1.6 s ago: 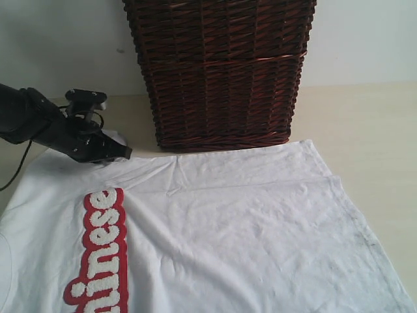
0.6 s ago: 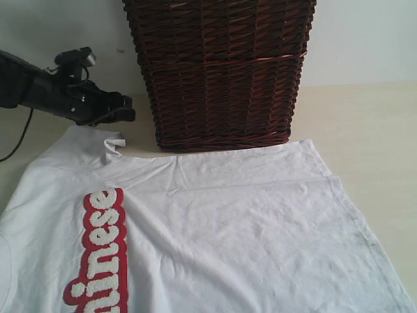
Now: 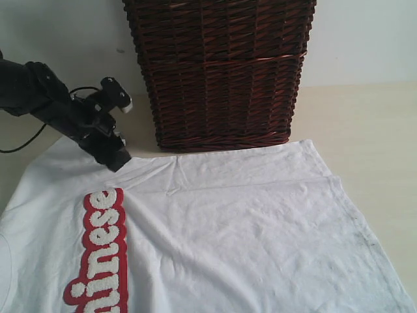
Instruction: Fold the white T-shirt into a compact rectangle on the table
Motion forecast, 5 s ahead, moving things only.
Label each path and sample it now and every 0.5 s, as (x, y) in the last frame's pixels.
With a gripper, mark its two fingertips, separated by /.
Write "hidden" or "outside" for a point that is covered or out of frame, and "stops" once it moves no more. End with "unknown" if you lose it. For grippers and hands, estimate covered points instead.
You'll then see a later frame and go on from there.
robot's left gripper: (119, 145)/(129, 161) (119, 138)/(122, 155) (119, 138)/(122, 155) (117, 134)/(118, 135) (105, 108)/(107, 109) (86, 104)/(110, 108) (111, 103)/(139, 107) (83, 133)/(96, 159) (81, 136)/(88, 150) outside outside

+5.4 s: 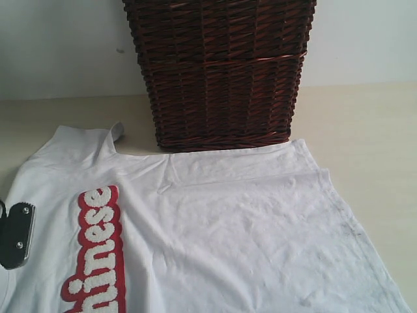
robot's right gripper: outside outside outside outside outside outside outside (387, 167)/(387, 163) (326, 180)/(345, 135) (383, 269)/(339, 211) (364, 246)/(333, 190)

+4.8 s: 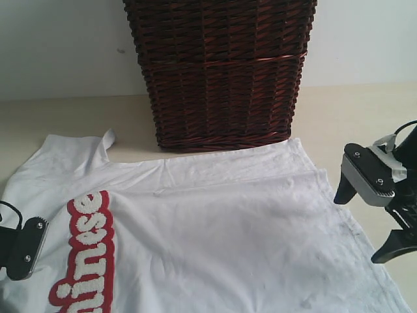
white T-shirt with red lettering: (188, 237) (190, 238) (193, 239) (195, 240) (195, 240) (195, 240) (195, 240) (195, 240) (195, 240) (193, 240) (194, 175)
robot's right gripper: (373, 261)/(336, 205) (357, 255)/(328, 200) (373, 253)/(361, 238) (369, 247)/(367, 246) (358, 242)/(357, 241) (357, 240)/(356, 238) (357, 240)/(356, 238) (357, 240)/(356, 238) (357, 240)/(356, 238) (360, 232)/(359, 231) outside

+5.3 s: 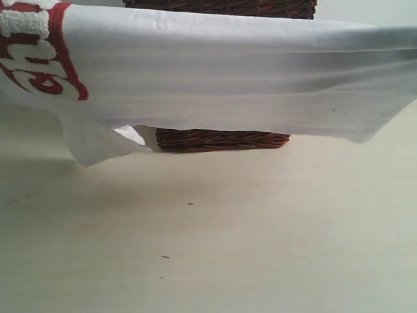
white T-shirt with red lettering: (199, 76) (203, 108) (210, 190) (216, 273) (213, 293) (204, 271) (196, 248) stops
robot's left gripper: outside outside outside outside outside (6, 183)/(8, 186) (15, 145)/(31, 165) outside outside outside outside

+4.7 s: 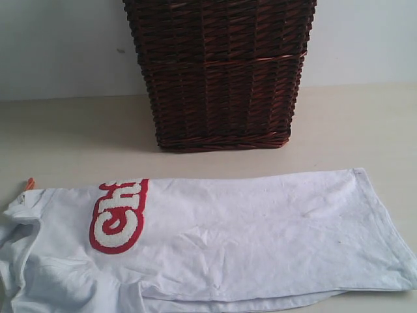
robot's left gripper: outside outside outside outside outside (43, 249)/(44, 249) (65, 210)/(66, 211) (33, 234)/(33, 234) (31, 193)/(31, 193) (54, 234)/(54, 234) (65, 194)/(65, 195)

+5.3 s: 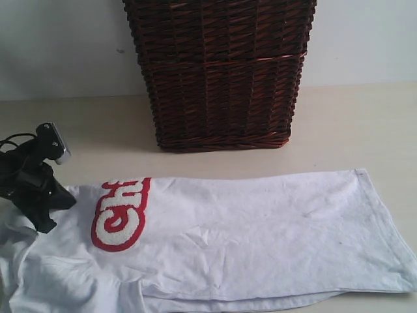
white T-shirt with red lettering: (196, 244) (189, 233) (183, 232) (181, 232) (180, 232) (180, 232) (180, 233) (181, 236) (184, 240) (192, 248) (192, 249)
robot's left gripper: (73, 208)/(73, 208) (81, 170)/(81, 170) (56, 245)/(56, 245) (51, 234)/(51, 234) (34, 211)/(34, 212) (31, 209)/(31, 209) (35, 297)/(35, 298) outside outside outside (65, 270)/(63, 276)

